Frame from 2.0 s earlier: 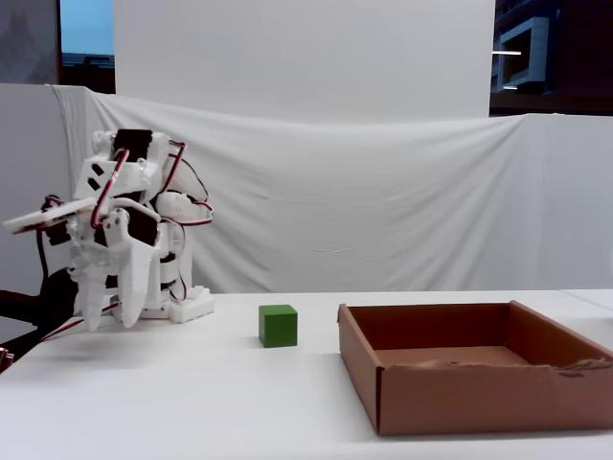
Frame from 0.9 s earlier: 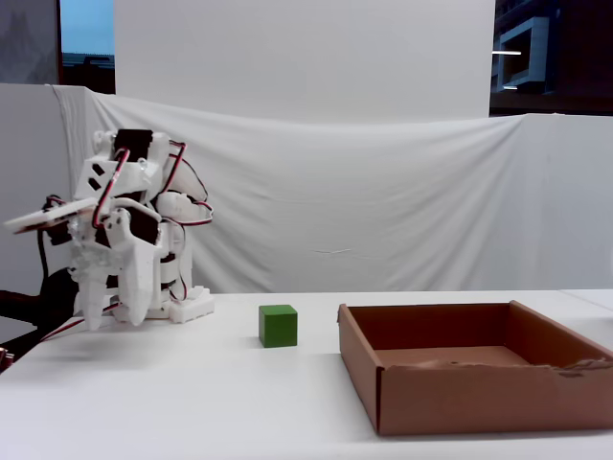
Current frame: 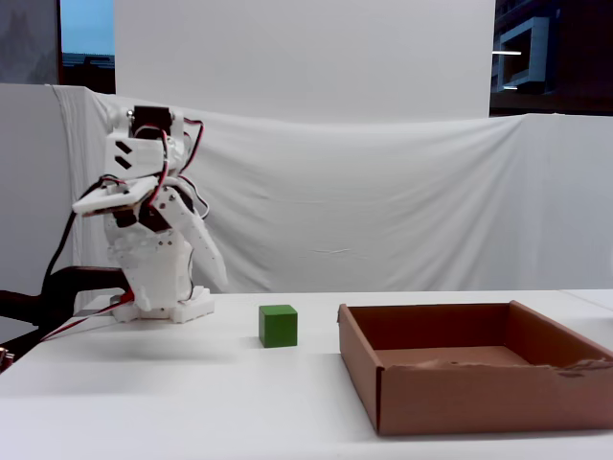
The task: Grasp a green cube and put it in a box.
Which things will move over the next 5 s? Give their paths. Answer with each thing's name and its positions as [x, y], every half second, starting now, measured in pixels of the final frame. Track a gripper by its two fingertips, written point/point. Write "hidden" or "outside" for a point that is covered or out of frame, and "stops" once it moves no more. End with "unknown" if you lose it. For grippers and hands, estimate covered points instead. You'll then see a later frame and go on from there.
white robot gripper: [146, 310]/[225, 287] [191, 303]/[276, 287] [217, 310]/[289, 292] [230, 317]/[300, 300] [235, 324]/[303, 308] [239, 331]/[305, 316] [242, 332]/[303, 319] [245, 331]/[299, 321] [247, 331]/[295, 323] [247, 331]/[290, 324] [247, 331]/[286, 326]

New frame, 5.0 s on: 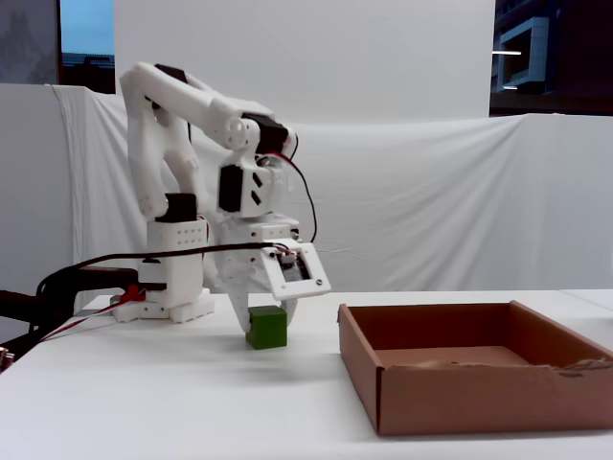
green cube: [266, 327] [265, 325] [278, 310] [319, 281] [359, 285] [387, 297] [401, 312] [405, 323] [408, 334] [410, 344] [410, 344]
white robot gripper: [247, 331]/[286, 326] [246, 329]/[284, 324] [259, 315]/[298, 308] [298, 288]/[340, 274] [339, 292]/[380, 277] [368, 303]/[407, 289] [382, 319]/[419, 304] [386, 329]/[423, 313] [389, 335]/[425, 320] [392, 341]/[428, 327] [340, 307]/[383, 297]

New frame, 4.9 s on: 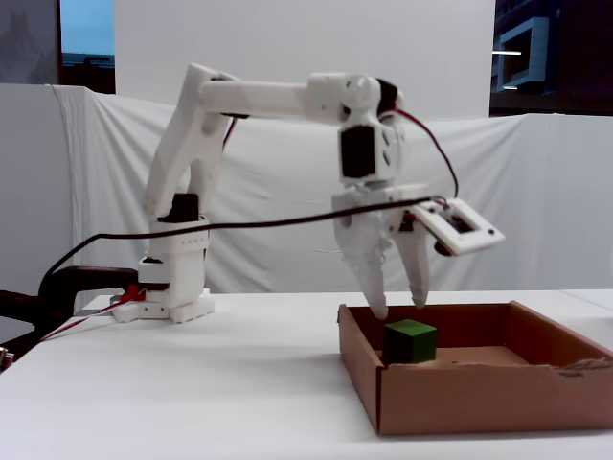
white robot gripper: [382, 318]/[420, 307] [170, 263]/[236, 257] [118, 328]/[160, 321] [110, 330]/[147, 324] [106, 331]/[140, 324] stops

